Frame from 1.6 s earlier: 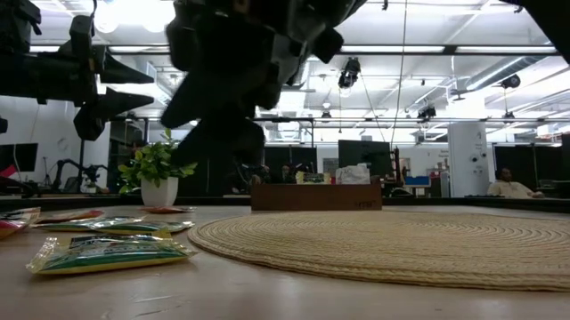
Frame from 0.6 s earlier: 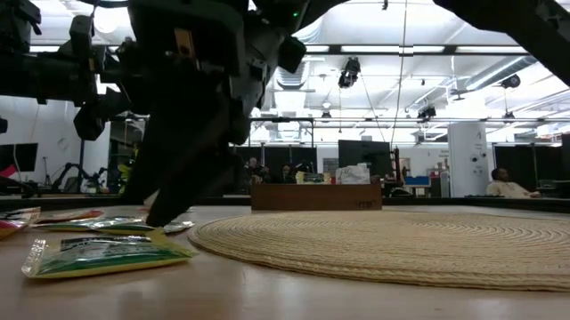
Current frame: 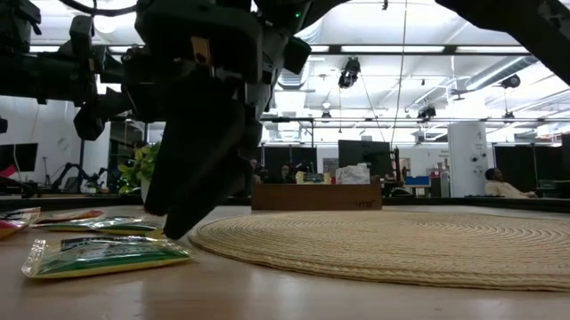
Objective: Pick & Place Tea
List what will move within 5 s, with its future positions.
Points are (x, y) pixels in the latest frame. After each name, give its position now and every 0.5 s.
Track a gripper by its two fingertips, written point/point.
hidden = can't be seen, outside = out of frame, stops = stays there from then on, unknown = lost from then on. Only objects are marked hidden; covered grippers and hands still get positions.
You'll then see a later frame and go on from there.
green and yellow tea packet: (107, 255) (107, 255) (107, 255) (108, 233) (164, 83) (214, 96) (264, 109) (314, 122) (314, 142) (314, 163) (315, 176)
robot's right gripper: (160, 210)/(174, 232) (150, 218)/(164, 235) (160, 236)/(165, 241) (154, 195)/(154, 195) (197, 53)/(197, 53) (288, 36)/(288, 36) (326, 75)/(326, 75) (325, 106)/(325, 106) (317, 134)/(317, 134) (319, 151)/(319, 151) (320, 164)/(320, 164)

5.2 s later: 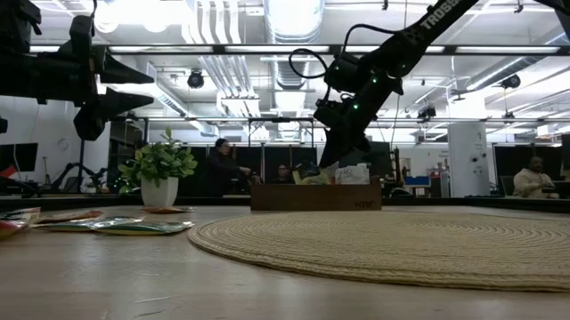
robot's left gripper: (151, 104)/(153, 87) (151, 104)/(153, 87) (151, 104)/(153, 87) (151, 104)/(153, 87) (151, 103)/(153, 87) (151, 105)/(153, 85) (151, 105)/(153, 85) (151, 105)/(153, 84) (151, 104)/(153, 83) (153, 75)/(151, 53) (154, 46)/(150, 19)
robot's right gripper: (321, 168)/(321, 168) (328, 170)/(330, 171) (330, 152)/(337, 157) (332, 85)/(339, 95) (351, 31)/(355, 47) outside/(397, 4) outside outside/(450, 26) (475, 61)/(453, 81) stops

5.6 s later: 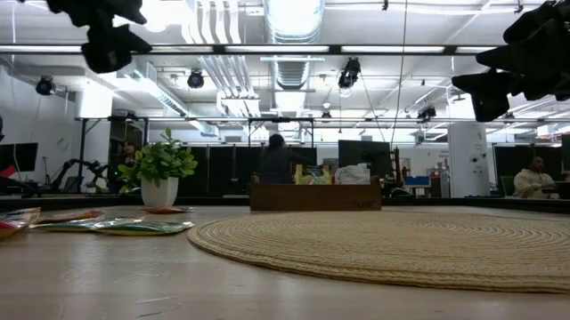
green and yellow tea packet: (87, 225) (87, 225) (87, 225) (89, 220) (89, 222) (88, 225) (87, 225) (86, 225) (91, 224) (124, 205) (134, 220)
green and yellow tea packet: (142, 228) (142, 228) (142, 228) (143, 228) (144, 228) (145, 228) (145, 228) (145, 228) (149, 227) (158, 222) (159, 228)
robot's left gripper: (156, 57)/(155, 34) (147, 96)/(141, 71) (138, 164)/(132, 148) (120, 204)/(111, 189) (118, 218)/(110, 204) (146, 185)/(138, 171) (118, 216)/(108, 203) (112, 225)/(103, 213) (115, 219)/(115, 219) (139, 180)/(139, 180) (181, 150)/(181, 150)

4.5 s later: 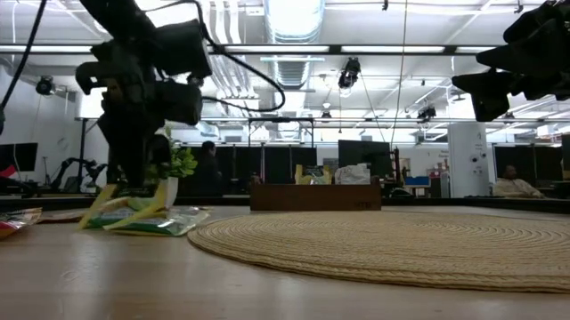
green and yellow tea packet: (124, 205) (134, 220) (134, 220) (134, 220) (134, 220) (134, 220) (167, 216) (164, 216) (149, 218) (134, 218) (125, 218)
green and yellow tea packet: (158, 222) (159, 228) (159, 228) (159, 228) (159, 228) (159, 228) (175, 228) (176, 227) (167, 228) (163, 229) (160, 229)
robot's left gripper: (139, 180)/(139, 180) (181, 150)/(181, 150) (183, 138)/(183, 138) (188, 133)/(177, 113) (160, 167)/(148, 149) (142, 208)/(134, 194) (147, 257)/(140, 254) (143, 258)/(143, 258) (124, 256)/(119, 256) (115, 244)/(101, 247) (115, 235)/(96, 236)

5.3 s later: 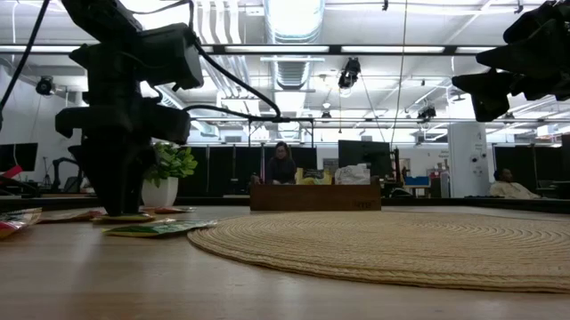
green and yellow tea packet: (125, 217) (148, 209) (171, 202) (208, 180) (263, 148) (301, 144) (315, 161) (313, 175) (311, 177) (307, 176) (301, 175)
robot's left gripper: (117, 236)/(100, 238) (121, 245)/(112, 252) (142, 235)/(141, 236) (216, 177)/(215, 178) (262, 149)/(262, 150) (313, 141)/(313, 142) (318, 167)/(319, 168) (322, 170)/(323, 171) (319, 171)/(320, 174) (313, 168)/(316, 178) (313, 157)/(316, 166)

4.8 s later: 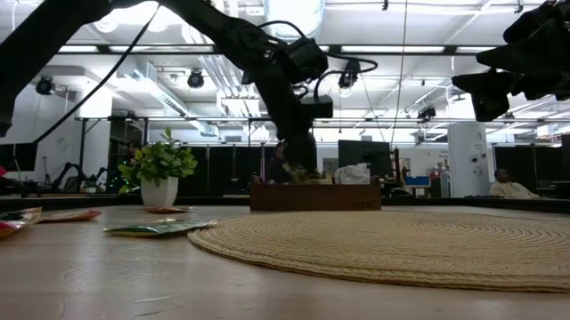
robot's left gripper: (310, 157)/(313, 167) (313, 157)/(316, 166) (315, 136)/(321, 143) (300, 145)/(310, 142) (286, 146)/(295, 133) (271, 168)/(282, 156) (278, 172)/(289, 159) (285, 170)/(288, 167) (291, 159)/(291, 159) (291, 151)/(291, 151) (296, 152)/(296, 152)

